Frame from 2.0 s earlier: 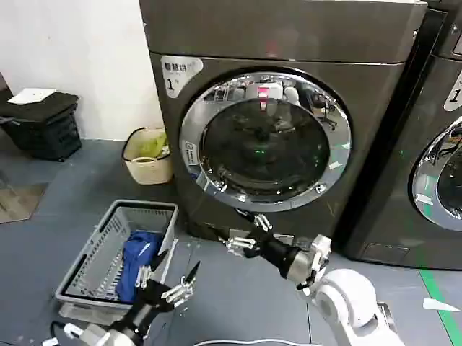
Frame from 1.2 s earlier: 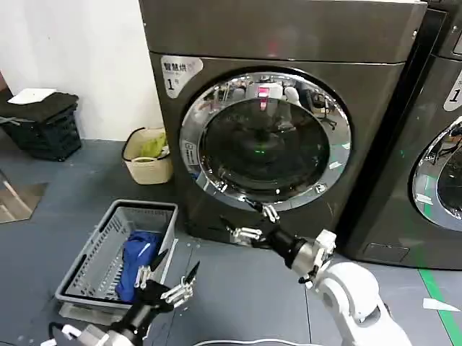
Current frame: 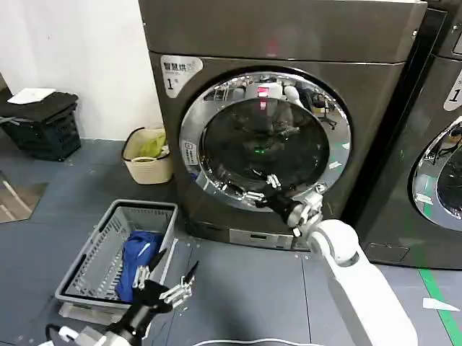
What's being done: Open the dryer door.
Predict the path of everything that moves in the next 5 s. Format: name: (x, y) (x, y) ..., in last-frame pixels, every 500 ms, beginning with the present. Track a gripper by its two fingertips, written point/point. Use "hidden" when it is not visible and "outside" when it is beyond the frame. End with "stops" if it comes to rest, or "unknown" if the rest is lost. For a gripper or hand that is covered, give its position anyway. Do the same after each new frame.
round chrome and glass dryer door: (265, 141) (265, 141) (265, 141) (265, 141) (265, 141) (265, 141) (265, 141) (265, 141) (264, 145) (262, 150) (262, 157)
left gripper: (166, 249)/(199, 262) (166, 248)/(198, 261) (167, 249)/(198, 261) (167, 249)/(199, 261) (167, 249)/(199, 261) (167, 250)/(199, 262) (167, 250)/(199, 262) (166, 249)/(199, 260) (161, 244)/(194, 255) (146, 233)/(181, 243) (134, 206)/(163, 218)
right gripper: (228, 184)/(252, 169) (219, 172)/(244, 159) (213, 170)/(238, 155) (206, 168)/(231, 154) (198, 166)/(223, 153) (191, 165)/(216, 152) (187, 165)/(210, 152) (180, 166)/(203, 151) (173, 178)/(197, 158) (171, 194)/(195, 167) (175, 205)/(197, 176)

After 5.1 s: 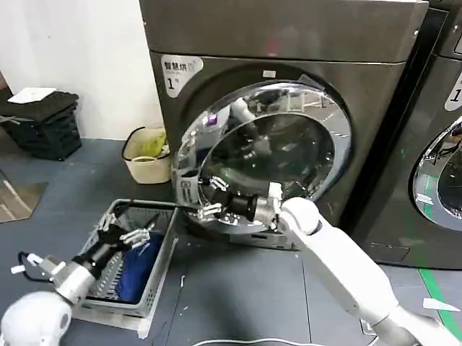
round chrome and glass dryer door: (262, 159) (266, 169) (275, 187) (284, 197) (288, 201) (307, 212) (348, 224) (387, 230) (406, 230) (420, 221) (427, 204)
left gripper: (132, 200)/(160, 213) (126, 189)/(153, 200) (138, 185)/(162, 201) (173, 187)/(193, 212) (223, 194)/(236, 228) (263, 202)/(272, 242) (293, 211)/(302, 250) (324, 217)/(329, 253) (348, 218)/(351, 255) (375, 212)/(382, 249) (394, 196)/(407, 230)
right gripper: (175, 207)/(198, 178) (200, 235)/(204, 197) (239, 278)/(228, 221) (265, 286)/(258, 233) (316, 292)/(309, 244) (371, 295)/(378, 256) outside outside outside outside outside

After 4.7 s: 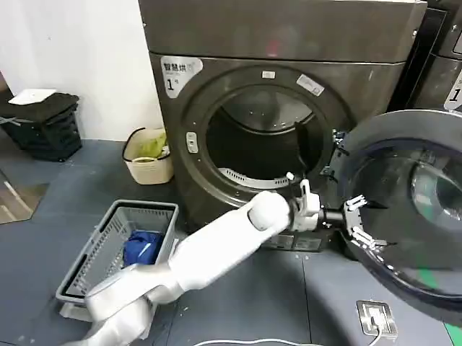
round chrome and glass dryer door: (427, 215) (428, 196) stops
left gripper: (388, 208)/(397, 244) (398, 189)/(414, 221) (399, 190)/(418, 222) (422, 203)/(440, 241) (331, 201)/(350, 230) (240, 198)/(261, 220) (173, 200)/(192, 221) (139, 195)/(135, 219) (146, 209)/(129, 227) (148, 214)/(127, 228) (147, 216)/(126, 230)

